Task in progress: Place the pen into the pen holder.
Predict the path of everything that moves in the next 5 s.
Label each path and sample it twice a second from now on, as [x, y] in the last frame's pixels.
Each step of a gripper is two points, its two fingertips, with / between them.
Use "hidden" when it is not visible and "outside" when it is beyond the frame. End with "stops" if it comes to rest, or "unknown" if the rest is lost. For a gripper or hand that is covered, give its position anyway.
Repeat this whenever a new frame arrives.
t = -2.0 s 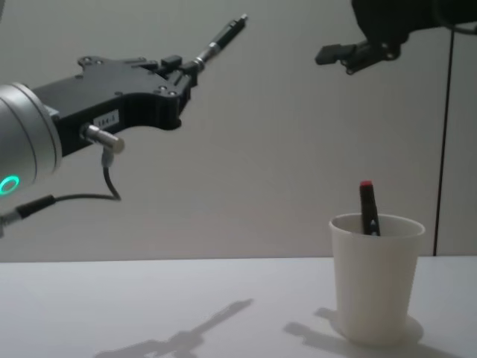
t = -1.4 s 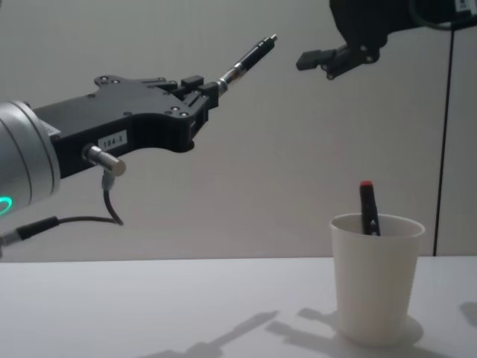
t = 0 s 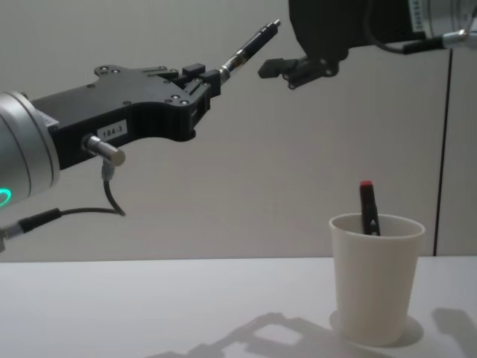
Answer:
left gripper: [200, 72]/[215, 79] [200, 72]/[215, 78] [200, 72]/[215, 78] [200, 72]/[215, 78] [200, 72]/[215, 78] [200, 72]/[215, 78] [200, 73]/[216, 80] [200, 73]/[216, 80] [200, 73]/[216, 80] [189, 67]/[230, 83] [176, 64]/[244, 88]
right gripper: [262, 71]/[221, 0] [258, 89]/[218, 11] [250, 95]/[209, 17] [246, 96]/[205, 19] [241, 89]/[210, 28] [236, 80]/[216, 41] [233, 70]/[223, 51] stops

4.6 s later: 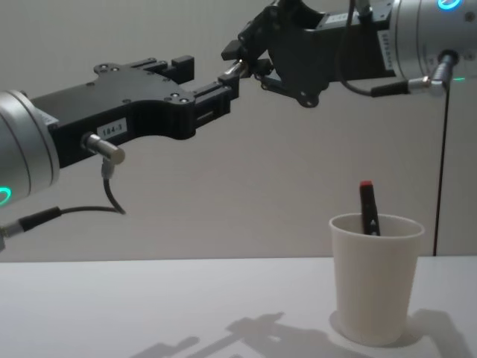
black and silver pen: [236, 70] [235, 69] [286, 35] [344, 10] [434, 22] [455, 42] [427, 77] [400, 113] [374, 183] [360, 257] [362, 260]
left gripper: [187, 66]/[233, 84] [173, 63]/[247, 89] stops
right gripper: [234, 72]/[224, 54] [233, 71]/[224, 52] [284, 34]/[274, 23] [343, 4]/[332, 0] [435, 3]/[420, 0] [455, 17]/[439, 14] [426, 53]/[411, 51] [398, 89]/[383, 87] [379, 116]/[358, 114] [381, 126]/[342, 123] [399, 102]/[344, 96]

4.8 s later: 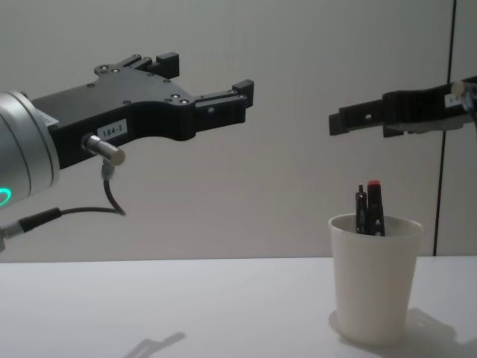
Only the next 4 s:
left gripper: [171, 63]/[247, 91] [171, 63]/[247, 91] [171, 75]/[247, 103] [169, 138]/[240, 162] [168, 151]/[239, 174] [168, 158]/[238, 181] stops
right gripper: [388, 128]/[333, 125] [417, 63]/[359, 52] [476, 19]/[432, 9] outside outside [476, 96]/[445, 87] [476, 143]/[429, 139] [476, 168]/[420, 169] [476, 194]/[411, 198]

